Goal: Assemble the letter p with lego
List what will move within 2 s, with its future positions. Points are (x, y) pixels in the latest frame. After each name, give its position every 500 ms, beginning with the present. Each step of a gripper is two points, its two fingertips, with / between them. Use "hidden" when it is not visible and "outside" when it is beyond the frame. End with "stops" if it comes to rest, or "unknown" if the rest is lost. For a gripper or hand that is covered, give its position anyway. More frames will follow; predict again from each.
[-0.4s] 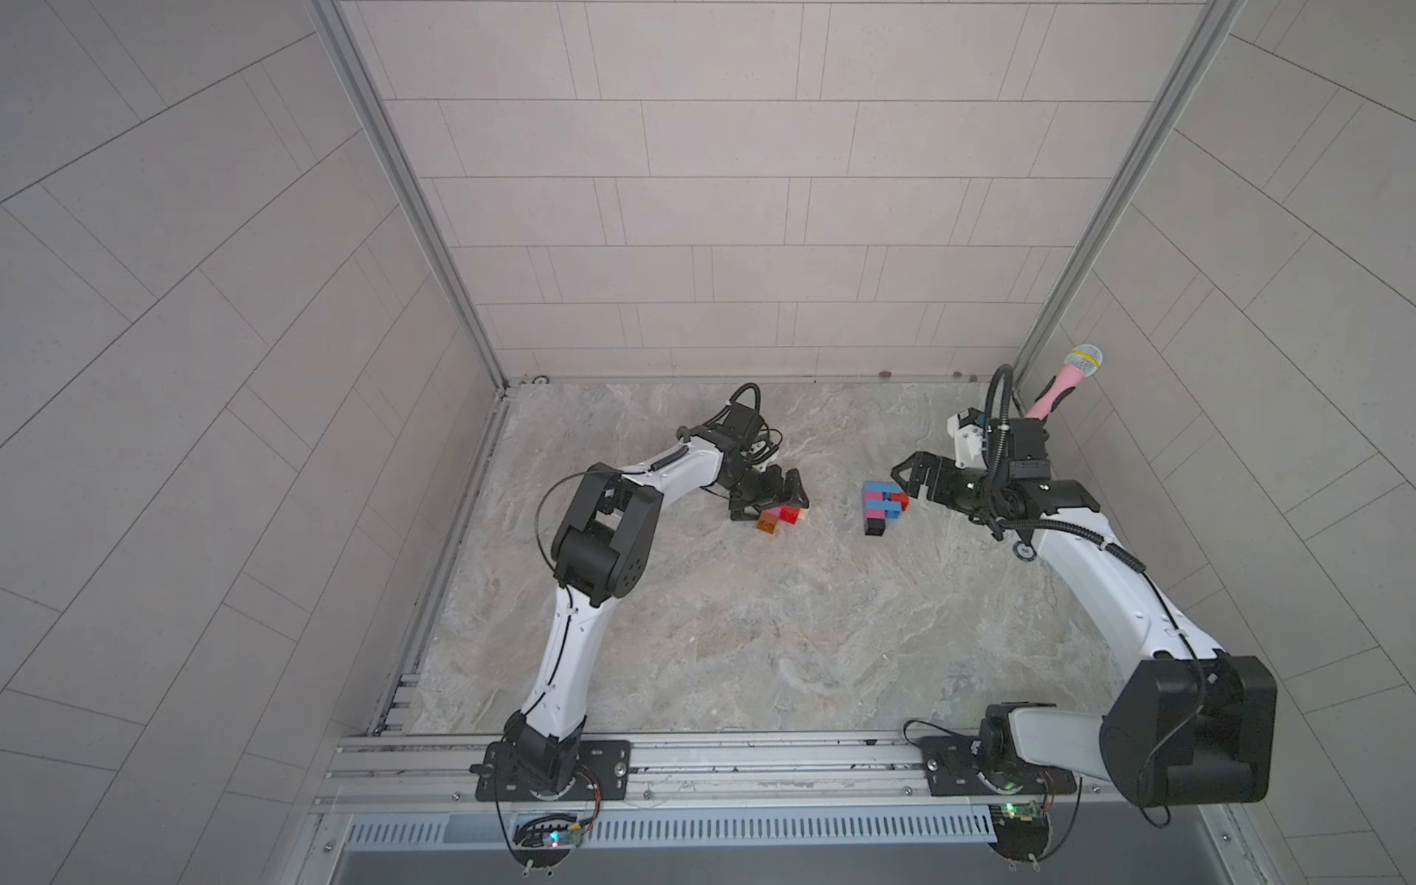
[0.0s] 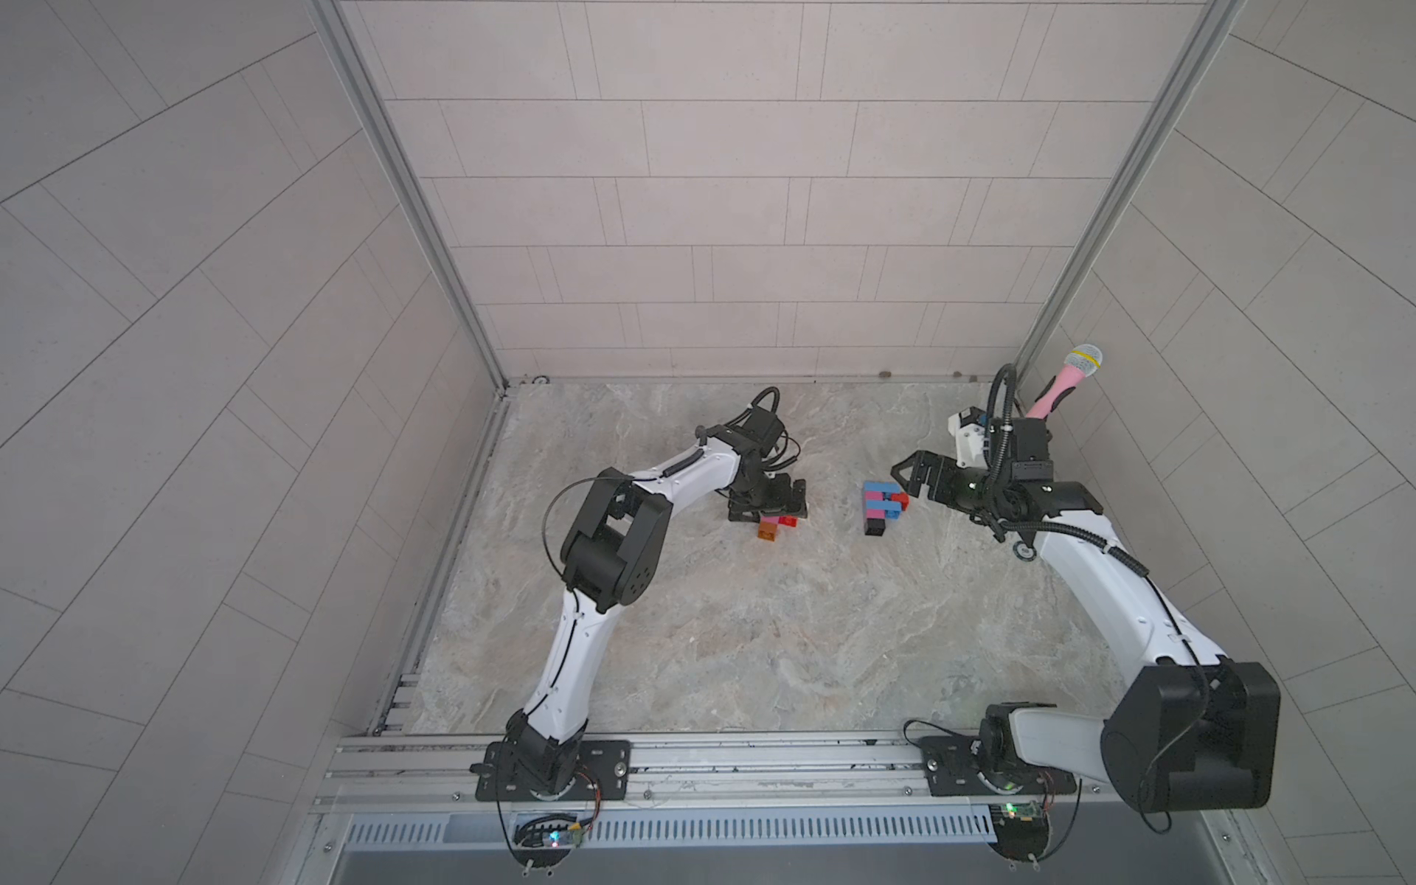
left gripper: (805, 516)/(750, 522) (799, 524)/(743, 524) (642, 434)/(588, 412) (597, 509)/(538, 516) (606, 493)/(546, 491)
right gripper: (892, 471)/(909, 496) (898, 471)/(914, 496) (934, 520)/(989, 527) (916, 493)/(974, 502) (914, 496)/(971, 504)

